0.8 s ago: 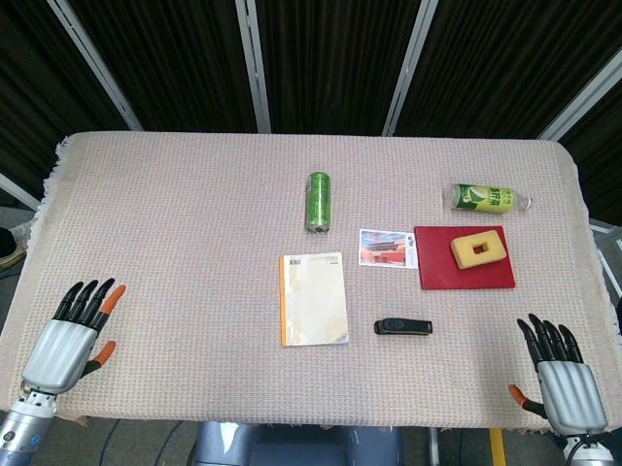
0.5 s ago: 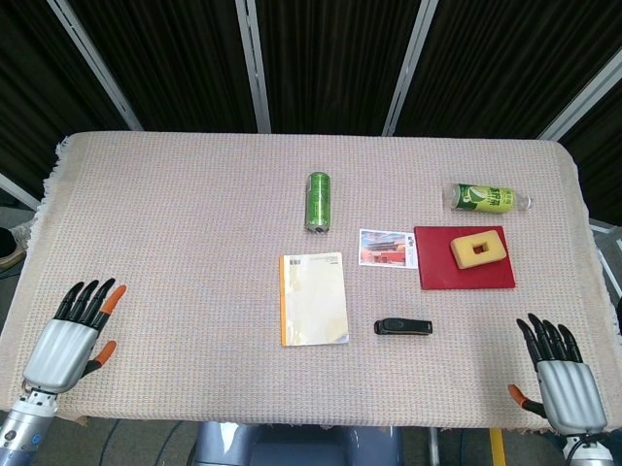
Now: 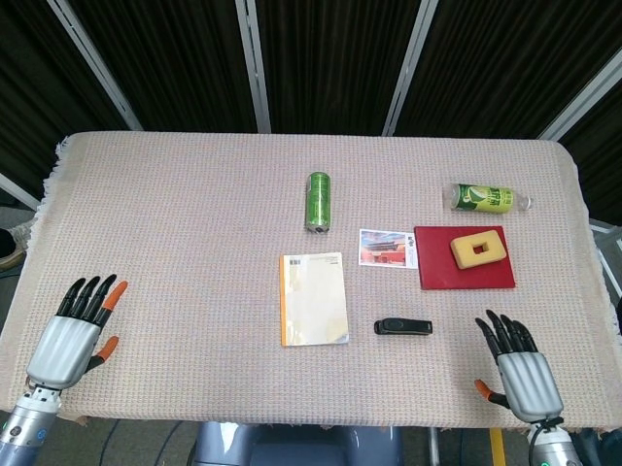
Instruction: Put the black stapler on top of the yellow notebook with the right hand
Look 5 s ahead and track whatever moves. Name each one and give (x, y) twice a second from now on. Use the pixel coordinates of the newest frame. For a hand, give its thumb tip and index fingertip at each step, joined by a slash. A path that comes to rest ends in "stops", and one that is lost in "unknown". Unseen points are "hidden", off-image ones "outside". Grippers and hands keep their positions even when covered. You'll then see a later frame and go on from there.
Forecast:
black stapler: (403, 327) (403, 327) (403, 327) (403, 327) (403, 328) (402, 327) (390, 326) (350, 327) (318, 324) (308, 319) (310, 316)
left robot hand: (117, 338)/(126, 282) (119, 336)/(132, 282) (123, 334)/(136, 280) (124, 332)/(137, 278) (123, 330)/(136, 276) (125, 331)/(139, 277) (126, 330)/(139, 276) (121, 328)/(132, 273) (114, 323)/(123, 268) stops
right robot hand: (476, 381)/(476, 318) (443, 361)/(436, 317) (426, 352)/(418, 310) (413, 343)/(407, 310) (407, 339)/(404, 312) (406, 337)/(403, 310) (394, 335)/(390, 308) (353, 337)/(346, 308) (322, 335)/(311, 305) (311, 329)/(298, 299) (336, 326)/(323, 288)

